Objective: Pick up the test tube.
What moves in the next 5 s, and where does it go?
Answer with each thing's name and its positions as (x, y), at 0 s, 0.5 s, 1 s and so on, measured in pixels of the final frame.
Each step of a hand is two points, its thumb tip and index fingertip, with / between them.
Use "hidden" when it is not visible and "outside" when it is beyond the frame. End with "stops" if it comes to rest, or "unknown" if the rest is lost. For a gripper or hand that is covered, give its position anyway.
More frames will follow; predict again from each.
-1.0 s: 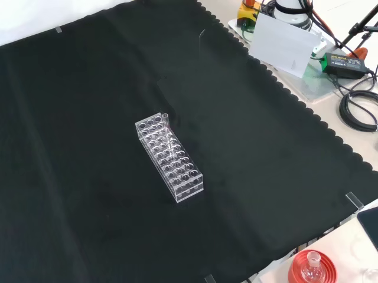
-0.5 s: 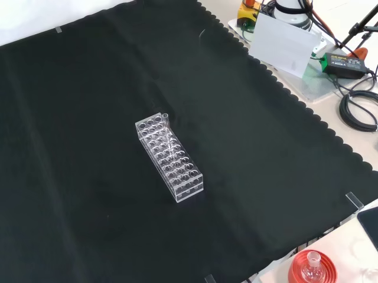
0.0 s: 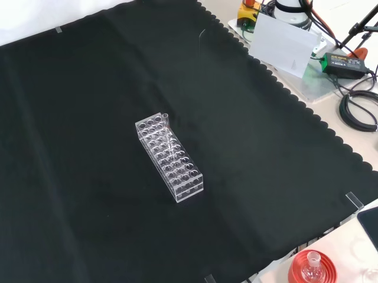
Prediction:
white five-fingered robot hand: outside outside outside outside (167, 10)/(126, 5) (164, 35)/(125, 35) (164, 61)/(126, 65) (168, 81)/(131, 88) (172, 97)/(137, 107) (181, 105)/(148, 116) (189, 113)/(159, 124)

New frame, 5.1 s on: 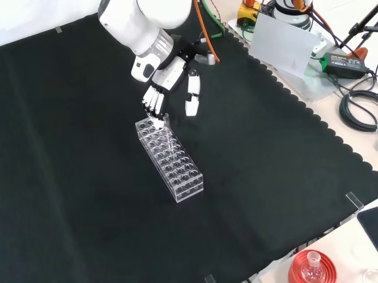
white five-fingered robot hand: (191, 114)/(161, 126) (188, 116)/(162, 127) (186, 117)/(162, 127) (183, 119)/(162, 128) (183, 122)/(167, 129) (180, 122)/(165, 128) (181, 123)/(166, 128) (179, 123)/(166, 128) (178, 123)/(167, 127) (175, 123)/(165, 127) (174, 119)/(163, 122)

